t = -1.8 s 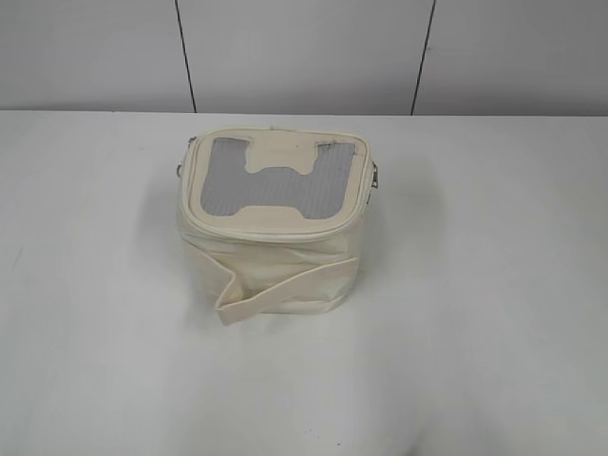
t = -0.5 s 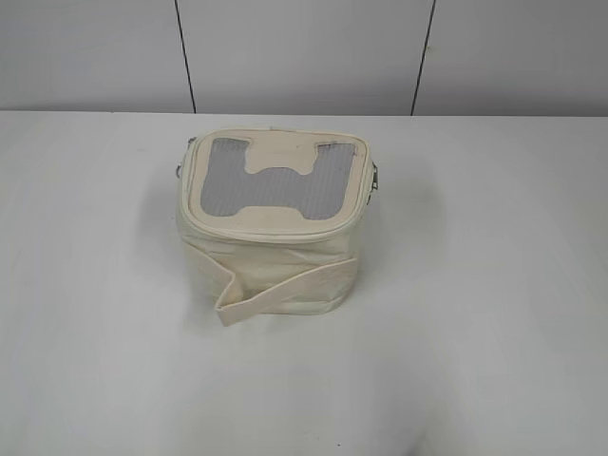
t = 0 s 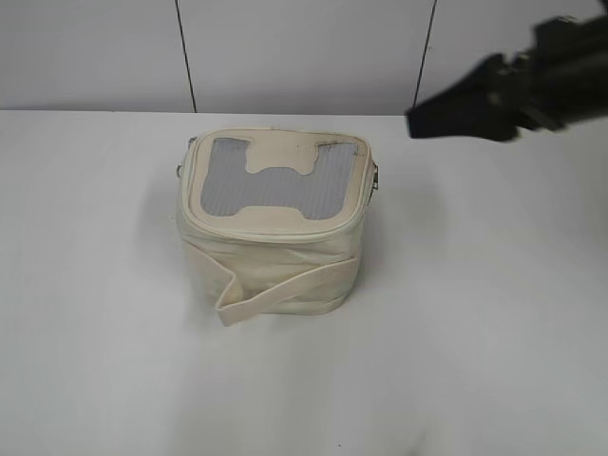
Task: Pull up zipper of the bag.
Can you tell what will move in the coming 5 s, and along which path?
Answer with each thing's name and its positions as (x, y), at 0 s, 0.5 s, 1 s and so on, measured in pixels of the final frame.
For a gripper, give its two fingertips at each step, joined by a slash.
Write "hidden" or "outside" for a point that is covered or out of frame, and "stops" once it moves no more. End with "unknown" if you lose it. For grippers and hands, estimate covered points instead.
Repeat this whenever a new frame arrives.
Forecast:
metal ring zipper pull: (183, 162) (183, 161) (184, 160) (185, 160) (185, 159) (185, 159) (187, 158) (185, 155) (170, 162) (185, 210) (243, 265)
robot's left gripper: outside outside outside outside (91, 114)/(107, 126) (157, 166)/(172, 190) (172, 152)/(188, 174) (200, 173)/(202, 175) (156, 180)/(157, 180) (137, 250)/(137, 250) (250, 302)/(250, 303)
robot's right gripper: (406, 117)/(432, 111) (269, 91)/(284, 89) (245, 146)/(255, 141) (250, 148)/(252, 147) (250, 149)/(253, 148) (250, 149)/(253, 148) (250, 149)/(253, 148) (252, 149)/(254, 148) (254, 146)/(257, 145) stops

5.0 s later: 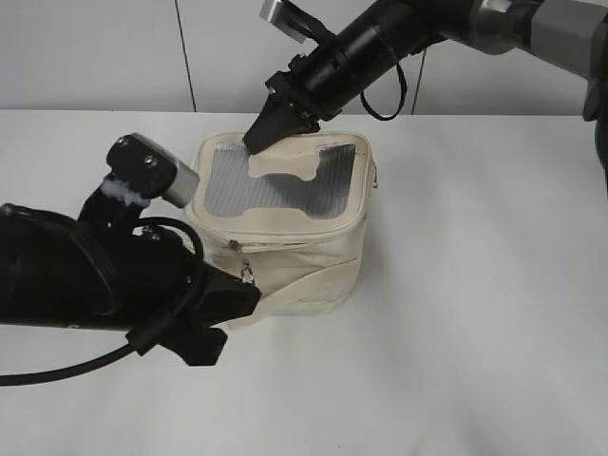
metal ring zipper pull: (243, 265) (274, 271) (262, 265) (262, 265) (269, 267) (267, 262) (267, 260) (269, 259) (271, 258) (280, 253) (277, 244)
metal ring zipper pull: (373, 184) (374, 184) (372, 182) (371, 181) (371, 181) (369, 184) (368, 186) (376, 189) (388, 194) (347, 240) (293, 248)
robot's left gripper: (250, 302)/(250, 303) (284, 316)/(286, 317) (207, 228)/(230, 246) (258, 86)/(275, 96) (320, 123)/(329, 137) (315, 139)/(316, 141) (317, 139)/(318, 140) (318, 139)/(319, 141) (319, 139)/(320, 140) (321, 134)/(323, 135) (321, 132)/(323, 132)
robot's right gripper: (252, 142)/(254, 143) (252, 143)/(254, 143) (304, 80)/(322, 87) (413, 133)/(431, 139) (403, 184)/(426, 186) (386, 214)/(409, 212) (357, 201)/(382, 194) (356, 194)/(360, 193) (394, 215)/(394, 214) (355, 278)/(356, 278) (243, 258)/(244, 258)

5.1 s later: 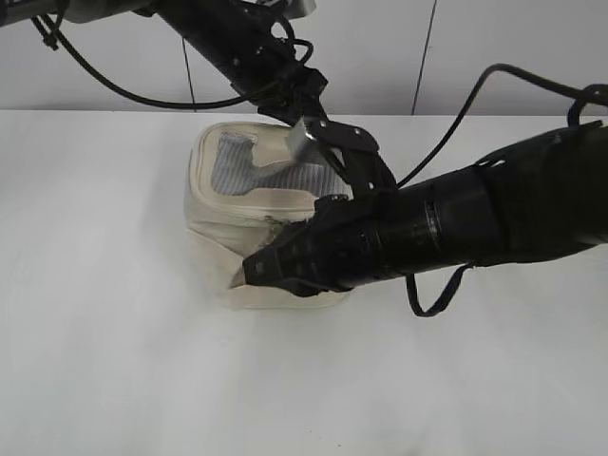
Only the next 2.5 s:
metal ring zipper pull: (275, 242) (265, 251) stops
robot's left gripper: (320, 130)/(325, 131) (293, 74)/(306, 74) (158, 83)/(175, 87) outside stops
robot's right gripper: (245, 273)/(250, 272) (372, 284)/(405, 282) (568, 307)/outside outside stops

